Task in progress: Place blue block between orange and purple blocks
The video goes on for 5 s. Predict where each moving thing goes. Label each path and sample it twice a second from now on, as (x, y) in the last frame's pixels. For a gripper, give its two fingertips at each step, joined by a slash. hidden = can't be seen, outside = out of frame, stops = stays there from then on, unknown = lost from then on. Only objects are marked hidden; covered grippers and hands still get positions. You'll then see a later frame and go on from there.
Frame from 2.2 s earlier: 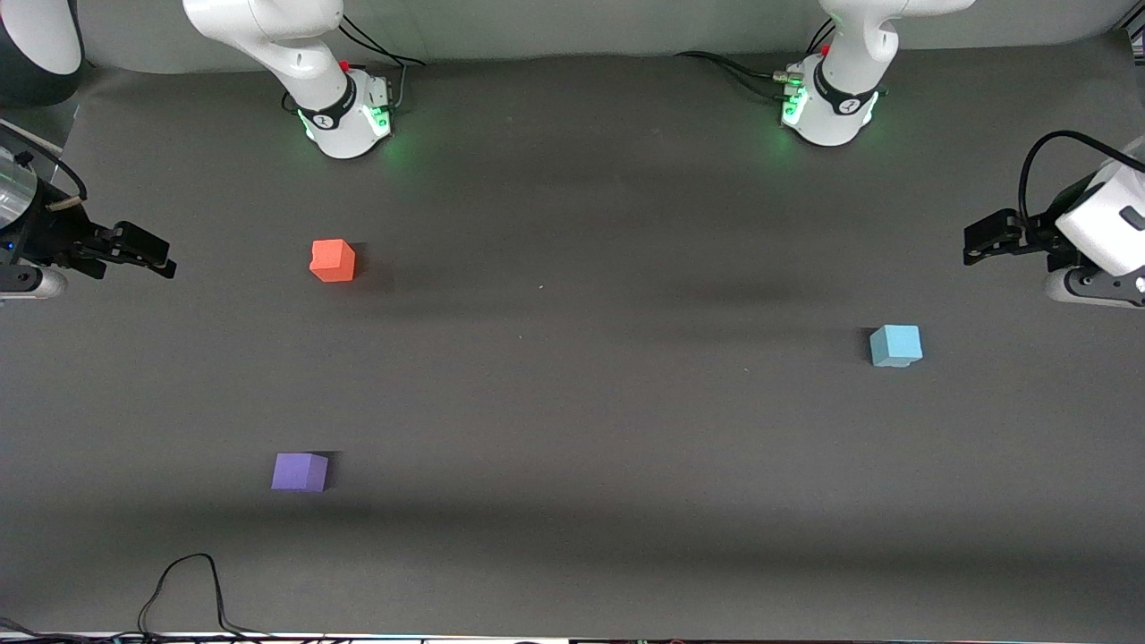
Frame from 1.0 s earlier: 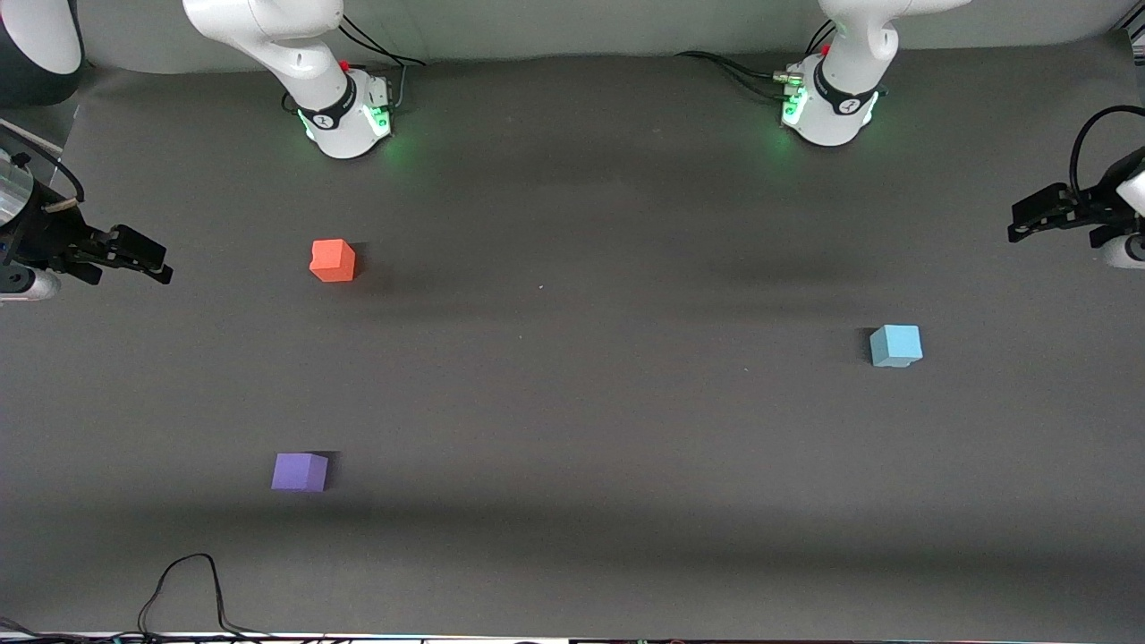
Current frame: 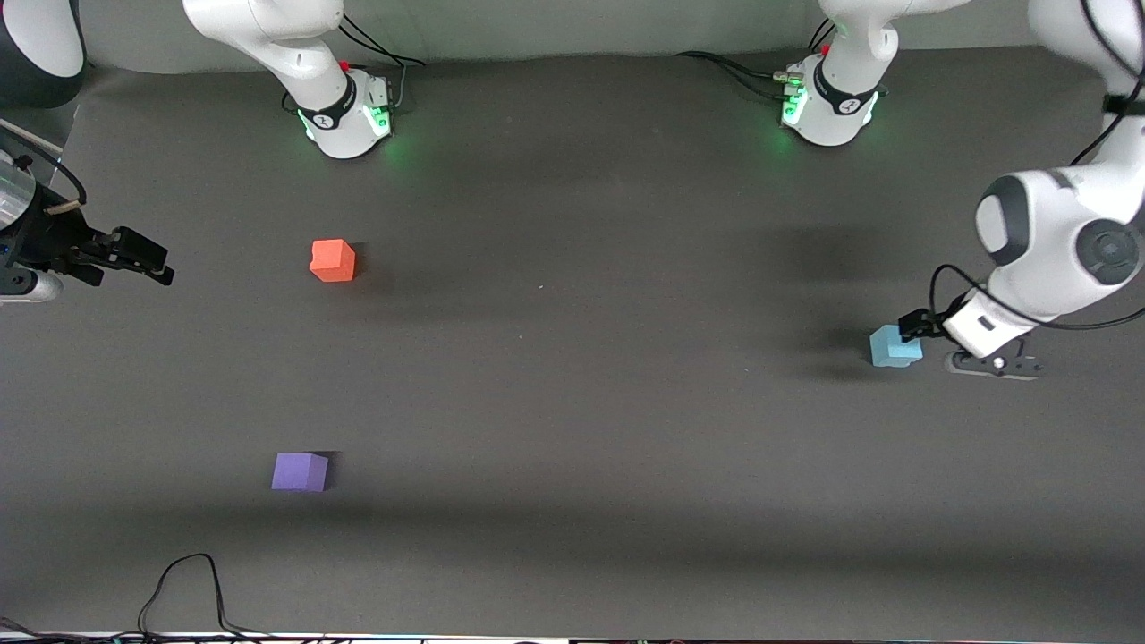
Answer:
light blue block: (896, 345) (903, 347) (911, 349) (918, 351) hidden hidden hidden hidden (537, 315) stops
robot's left gripper: (906, 337)/(960, 342) (880, 350)/(930, 354) (886, 351)/(914, 354) (908, 355)/(938, 358) (813, 353)/(846, 352) (592, 318)/(622, 314) (525, 309)/(552, 306) (522, 316)/(555, 313) (530, 328)/(581, 320) (723, 361)/(782, 355) (912, 330)/(975, 332)
robot's right gripper: (104, 280)/(169, 280) (106, 283)/(171, 282) (109, 283)/(173, 282) (109, 283)/(174, 282) (110, 283)/(175, 282) (107, 283)/(172, 282) (107, 283)/(171, 281) (108, 281)/(173, 280) (121, 282)/(187, 278) (286, 301)/(348, 283) (436, 308)/(491, 299)

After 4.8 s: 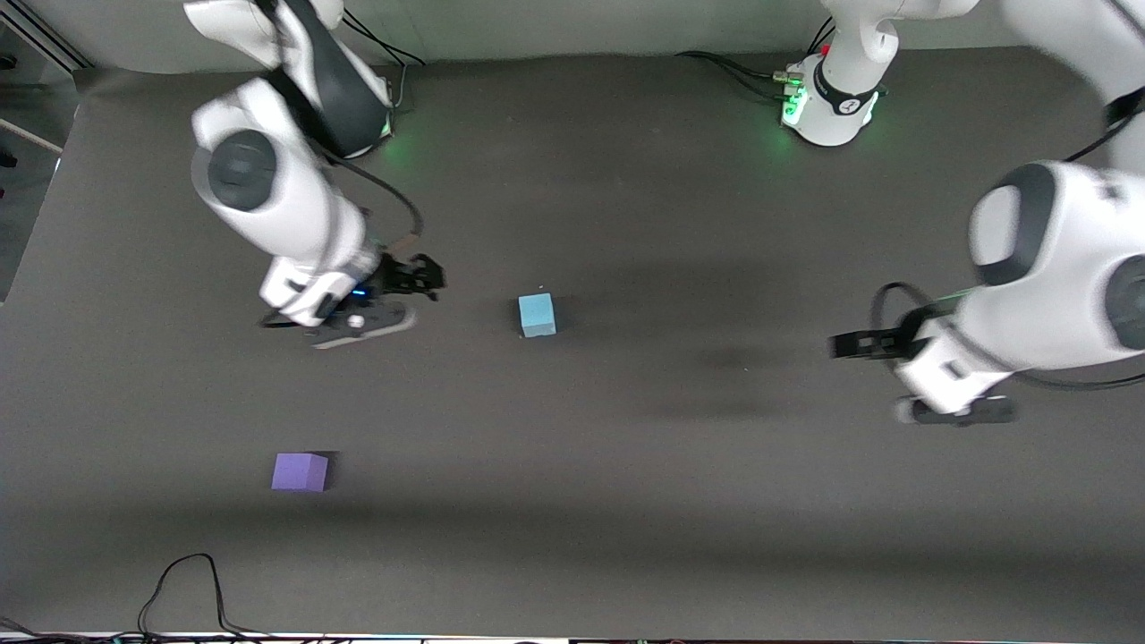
light blue block: (537, 315) (537, 315) (537, 315) (539, 316) (540, 316) (542, 317) (517, 330) (398, 349) (323, 353) stops
robot's left gripper: (833, 351)/(893, 350) (948, 297)/(1015, 299) (975, 263)/(1049, 265) (973, 260)/(1050, 263) (987, 253)/(1066, 255) (985, 253)/(1064, 255) stops
robot's right gripper: (371, 310)/(429, 295) (474, 306)/(524, 299) (505, 312)/(550, 308) (513, 315)/(558, 311) (520, 315)/(565, 311) (525, 314)/(560, 311) (506, 326)/(532, 325) (387, 343)/(416, 343) (293, 348)/(320, 347) (303, 352)/(328, 350) (307, 355)/(333, 354)

